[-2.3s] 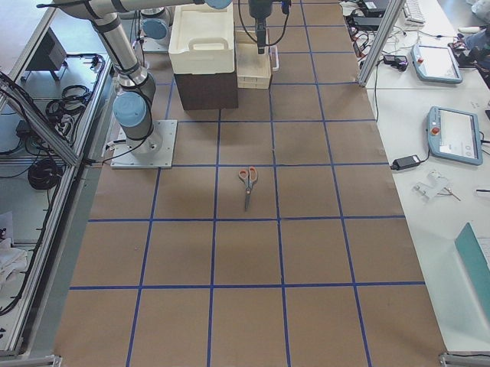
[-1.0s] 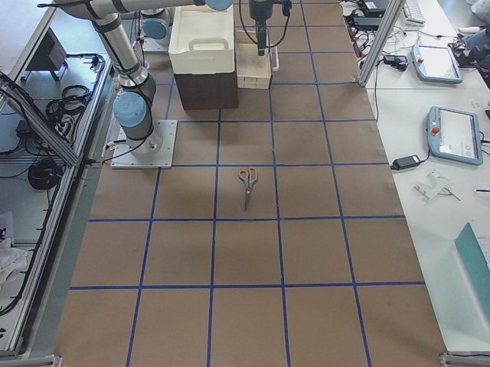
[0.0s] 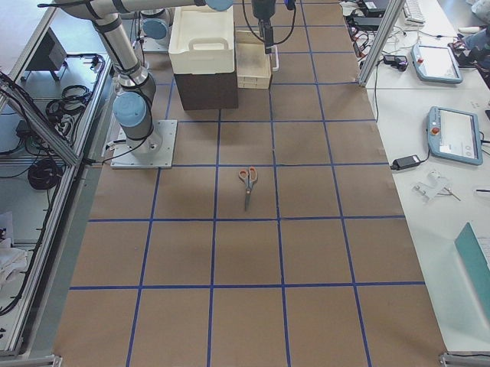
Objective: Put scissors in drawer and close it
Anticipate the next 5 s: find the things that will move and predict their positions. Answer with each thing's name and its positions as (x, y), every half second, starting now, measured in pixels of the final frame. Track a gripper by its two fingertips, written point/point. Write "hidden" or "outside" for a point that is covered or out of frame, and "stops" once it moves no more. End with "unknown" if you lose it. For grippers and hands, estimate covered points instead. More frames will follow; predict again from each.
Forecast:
robot's right gripper: (263, 38)/(269, 53) (258, 55)/(268, 70) (242, 73)/(255, 87) (231, 102)/(246, 117) (233, 143)/(251, 153) (241, 176)/(261, 179) (234, 183)/(254, 183) (234, 187)/(253, 186) (237, 188)/(255, 187) (238, 189)/(255, 189) (242, 190)/(253, 190)

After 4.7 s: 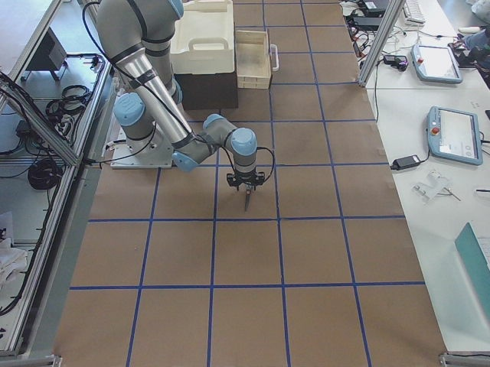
orange-handled scissors: (248, 184) (248, 184) (249, 184) (255, 178) (259, 156) (259, 114) (259, 71) (258, 47) (257, 47) (255, 48) (253, 53)
robot's right gripper: (239, 189)/(254, 189) (243, 190)/(252, 190) (245, 191)/(252, 191) (251, 186)/(258, 186) (265, 151)/(273, 151) (267, 97)/(275, 97) (257, 58)/(264, 58) (254, 47)/(261, 47) (253, 46)/(259, 46) (252, 52)/(257, 52) (248, 55)/(258, 55)

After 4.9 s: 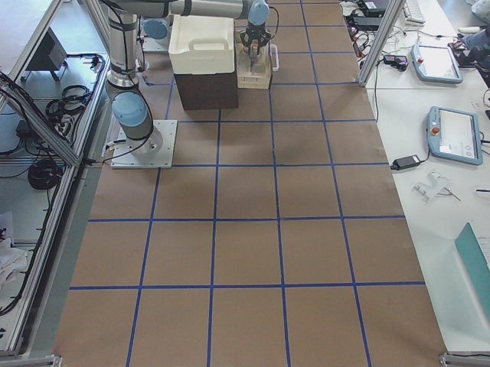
robot's left gripper: outside outside outside outside outside outside outside (278, 1)/(278, 10) (290, 25)/(289, 33) (290, 41)/(287, 51) (283, 46)/(281, 56)
robot's right gripper: (250, 55)/(257, 55) (245, 48)/(264, 47) (247, 34)/(267, 32) (243, 24)/(262, 28) (240, 18)/(250, 29) (250, 21)/(255, 34) (254, 23)/(255, 37) stops

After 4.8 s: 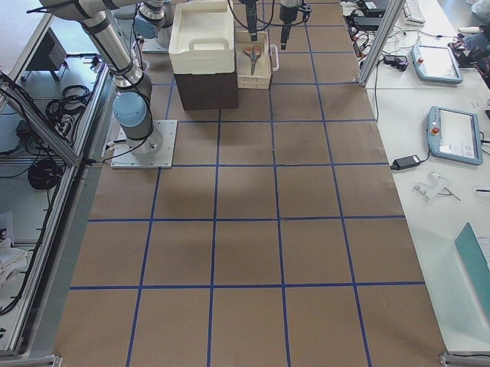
orange-handled scissors: (253, 57) (253, 57) (253, 57) (252, 57) (251, 57) (250, 57) (244, 56) (240, 56) hidden hidden hidden
wooden drawer with white handle: (253, 60) (253, 60) (253, 60) (253, 60) (252, 59) (251, 59) (244, 58) (240, 58) (236, 58) (232, 58) (231, 58)
robot's left gripper: (286, 45)/(283, 55) (282, 48)/(281, 58) (282, 51)/(284, 61) (279, 54)/(282, 64) (274, 54)/(276, 64) (270, 52)/(272, 62) (264, 47)/(264, 58) (257, 46)/(257, 58) (250, 43)/(249, 55) (251, 45)/(250, 56) (259, 44)/(259, 55)

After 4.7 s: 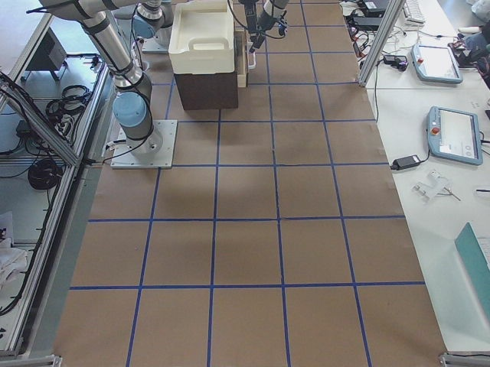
wooden drawer with white handle: (231, 58) (231, 58) (231, 58) (229, 58) (225, 58) stops
robot's left gripper: (253, 44)/(253, 56) (261, 46)/(261, 56) (261, 51)/(260, 61) (257, 52)/(255, 62) (252, 54)/(250, 64) (249, 52)/(248, 63) (248, 53)/(247, 63) (257, 39)/(255, 50) (265, 6)/(264, 18) outside outside

